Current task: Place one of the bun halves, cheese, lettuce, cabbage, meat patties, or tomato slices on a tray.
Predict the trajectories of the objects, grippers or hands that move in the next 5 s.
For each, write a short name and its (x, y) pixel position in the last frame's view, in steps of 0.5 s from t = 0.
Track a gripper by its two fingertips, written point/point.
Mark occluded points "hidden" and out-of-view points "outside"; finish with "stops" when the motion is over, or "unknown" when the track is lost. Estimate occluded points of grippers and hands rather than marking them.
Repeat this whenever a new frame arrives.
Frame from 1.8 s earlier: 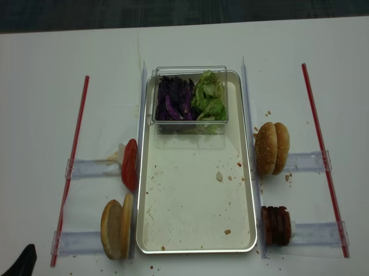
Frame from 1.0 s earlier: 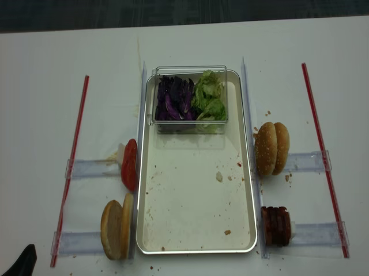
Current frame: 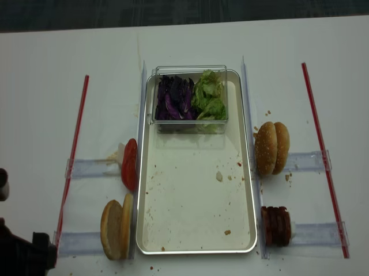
plain bun half with notched edge: (126, 226) (126, 226) (126, 226) (126, 226) (126, 226) (126, 226) (126, 226) (126, 226) (125, 226) (124, 224) (129, 206)
black robot gripper: (42, 271)/(51, 266) (40, 253)/(53, 248) (38, 235)/(56, 231) (62, 229)/(80, 224) (94, 226)/(112, 221) (109, 231)/(131, 228) (118, 237)/(143, 237) (117, 238)/(143, 238) (117, 237)/(132, 233) (116, 238)/(126, 230) (121, 220)/(131, 213)

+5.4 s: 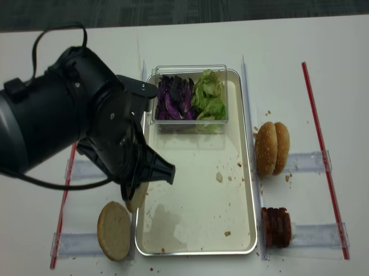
plain bun half with notched edge: (137, 184) (147, 174) (158, 163) (173, 157) (194, 156) (196, 168) (197, 180) (198, 190) stops
black robot gripper: (127, 199)/(137, 193) (139, 184)/(148, 179) (150, 169)/(159, 166) (166, 161)/(175, 159) (187, 161)/(195, 160) (182, 171)/(197, 169) (177, 181)/(199, 178) (172, 186)/(200, 183) (172, 174)/(202, 172) (169, 157)/(202, 156) (142, 154)/(174, 159)

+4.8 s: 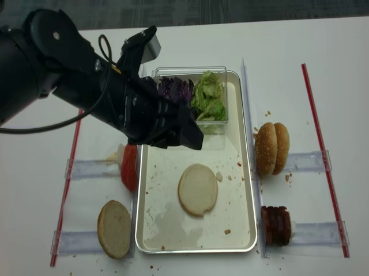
black robot gripper: (166, 148)/(200, 149) (117, 161)/(146, 169) (98, 158)/(129, 166) (35, 155)/(76, 150) (14, 176)/(59, 171) (8, 249)/(54, 235) (19, 275)/(42, 268) (25, 266)/(34, 261) (29, 254)/(29, 246) (25, 245)/(21, 242) (25, 244)/(22, 242)

